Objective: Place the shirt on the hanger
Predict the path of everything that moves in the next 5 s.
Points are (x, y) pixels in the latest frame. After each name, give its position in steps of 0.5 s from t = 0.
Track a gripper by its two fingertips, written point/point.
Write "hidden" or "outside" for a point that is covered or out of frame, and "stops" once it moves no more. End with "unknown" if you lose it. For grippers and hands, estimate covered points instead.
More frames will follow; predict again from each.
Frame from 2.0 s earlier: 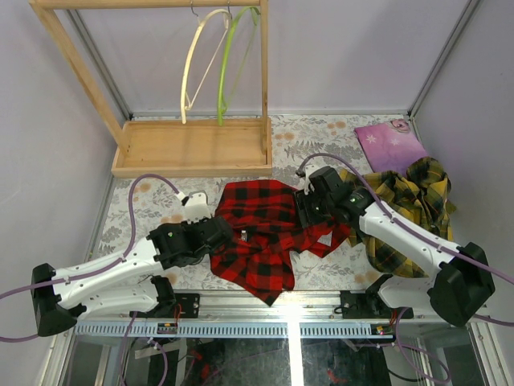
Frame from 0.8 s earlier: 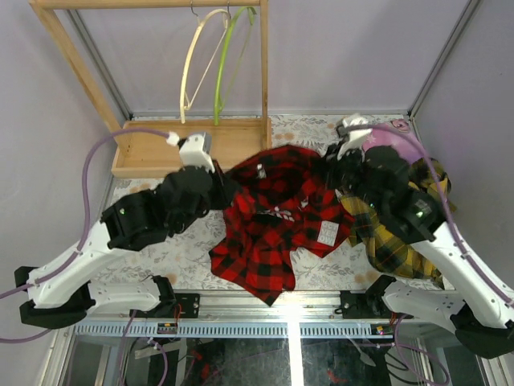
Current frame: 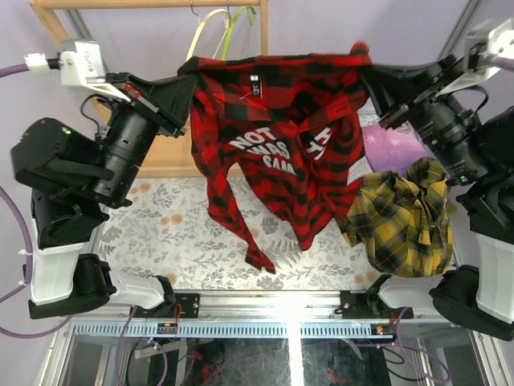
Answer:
red and black plaid shirt: (279, 133) (276, 228) (273, 233) stops
cream hanger: (204, 58) (204, 58) (204, 58) (204, 58) (204, 58) (204, 58) (204, 58) (202, 58) (203, 55) (195, 47) (173, 66)
robot's left gripper: (187, 72)/(187, 72) (241, 208)/(241, 208) (237, 235)/(240, 235) (219, 203)/(240, 200) (167, 138)/(198, 130) (161, 85)/(193, 79) (165, 70)/(184, 68) (186, 73)/(194, 72) (195, 68)/(196, 68) (186, 58)/(187, 58) (170, 83)/(171, 83)
robot's right gripper: (362, 67)/(362, 67) (316, 199)/(316, 199) (314, 229)/(321, 228) (312, 216)/(336, 213) (311, 218)/(336, 216) (309, 230)/(332, 224) (304, 244)/(325, 234) (300, 243)/(320, 235) (299, 245)/(319, 240) stops

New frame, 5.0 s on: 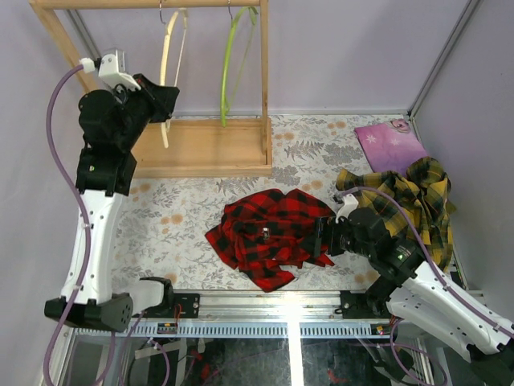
cream hanger: (172, 68) (169, 136) (181, 179) (215, 199) (267, 229) (281, 207) (291, 211) (300, 214) (307, 211) (313, 210) (304, 218)
robot's left gripper: (169, 86)/(170, 86) (171, 149)/(172, 149) (184, 191)/(185, 191) (215, 214)/(216, 214) (262, 241)/(263, 241) (281, 223)/(282, 223) (289, 227)/(290, 228) (295, 236)/(296, 237) (276, 226)/(296, 240) (231, 200)/(253, 218) (224, 192)/(241, 216)
robot's right gripper: (300, 244)/(320, 240) (311, 230)/(335, 230) (305, 230)/(327, 228) (302, 232)/(323, 229) (306, 224)/(325, 223) (311, 204)/(322, 210) (293, 200)/(299, 208) (294, 199)/(294, 200) (304, 199)/(304, 200) (297, 217)/(297, 217) (295, 244)/(296, 243)

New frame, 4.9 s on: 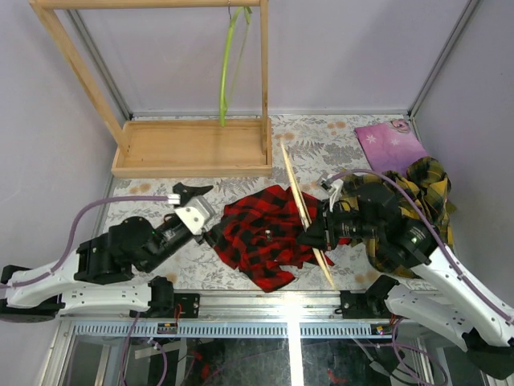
cream hanger: (306, 217) (288, 224) (287, 231) (290, 238) (285, 243) (284, 239) (283, 233) (282, 226) (296, 205) (306, 213) (313, 213)
robot's left gripper: (217, 190)/(237, 213) (251, 202)/(257, 224) (262, 209)/(263, 224) (269, 214)/(269, 215) (266, 214)/(266, 215) (256, 214)/(256, 214) (247, 214)/(247, 215) (240, 207)/(246, 230) (237, 213)/(252, 246) (233, 224)/(260, 240) (230, 242)/(259, 245)
robot's right gripper: (296, 241)/(297, 241) (289, 252)/(289, 251) (293, 260)/(293, 259) (296, 263)/(296, 262) (297, 257)/(298, 239) (305, 235)/(315, 214) (296, 233)/(302, 222) (294, 231)/(295, 229) (315, 207)/(317, 205) (322, 214)/(324, 214) (323, 215)/(326, 214)

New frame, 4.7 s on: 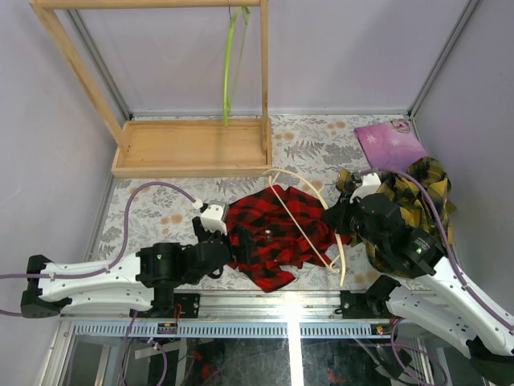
red and black plaid shirt: (273, 233) (273, 232) (273, 232) (272, 231) (269, 228) (269, 227) (270, 227) (271, 227) (269, 227) (268, 226) (268, 221)
cream hanger: (310, 216) (316, 211) (321, 206) (327, 201) (323, 218) (315, 224) (306, 219) (303, 212) (294, 209) stops
robot's left gripper: (227, 235)/(255, 241) (234, 247)/(252, 248) (236, 245)/(236, 245) (229, 214)/(229, 214) (231, 187)/(231, 187) (239, 188)/(239, 189) (246, 182)/(246, 182) (264, 185)/(264, 185) (286, 197)/(286, 197) (289, 204)/(293, 207) (256, 187)/(277, 200)
robot's right gripper: (324, 213)/(327, 212) (321, 215)/(323, 214) (319, 216)/(322, 216) (347, 209)/(349, 208) (348, 222)/(350, 219) (340, 224)/(343, 221) (322, 218)/(324, 216) (317, 208)/(319, 206) (309, 214)/(311, 212) (307, 216)/(309, 214) (312, 212)/(314, 210)

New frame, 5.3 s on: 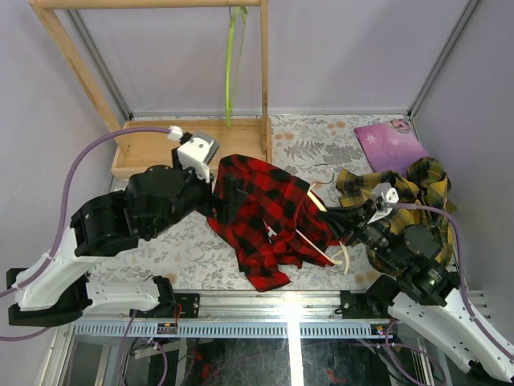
red and black plaid shirt: (268, 216) (277, 205) (279, 207) (281, 207) (280, 213) (270, 226) (270, 235) (269, 237) (270, 239) (265, 241) (255, 242)
cream hanger: (296, 205) (314, 195) (319, 198) (324, 200) (326, 205) (309, 222) (303, 236) (301, 240) (301, 243) (287, 244) (261, 244)
robot's left gripper: (214, 175)/(244, 191) (199, 178)/(229, 187) (224, 175)/(241, 180) (226, 168)/(226, 168) (210, 156)/(237, 174) (249, 159)/(265, 197) (274, 200)/(277, 226) (281, 213)/(282, 228) (292, 226)/(292, 232) (285, 229)/(285, 233) (243, 234)/(243, 238)
robot's right gripper: (318, 211)/(320, 209) (342, 203)/(344, 201) (348, 206)/(349, 204) (355, 209)/(357, 207) (356, 214)/(357, 211) (338, 225)/(339, 222) (331, 235)/(331, 232) (328, 239)/(328, 236) (328, 242)/(328, 238) (327, 241)/(329, 232) (357, 227)/(365, 215)

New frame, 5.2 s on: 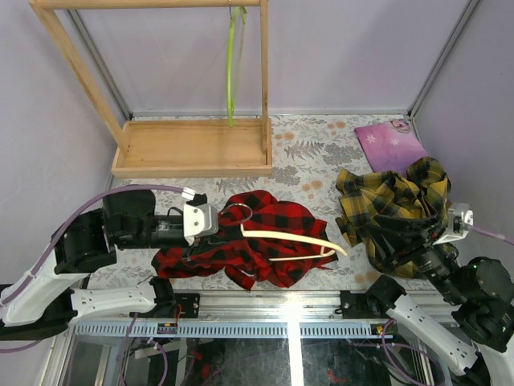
cream hanger: (248, 244) (241, 253) (238, 260) (245, 259) (245, 257) (243, 256) (243, 256) (245, 255) (243, 256) stops
robot's left gripper: (234, 236)/(234, 240) (224, 244)/(223, 248) (225, 249)/(224, 253) (234, 248)/(233, 251) (234, 245)/(234, 249) (231, 245)/(230, 249) stops
robot's right gripper: (364, 223)/(374, 215) (311, 236)/(323, 227) (293, 251)/(298, 239) (284, 257)/(287, 246) (282, 272)/(282, 264) (288, 270)/(287, 265) (292, 251)/(292, 251) (307, 200)/(307, 200) (296, 246)/(300, 238) (289, 258)/(292, 247) (288, 252)/(289, 248)

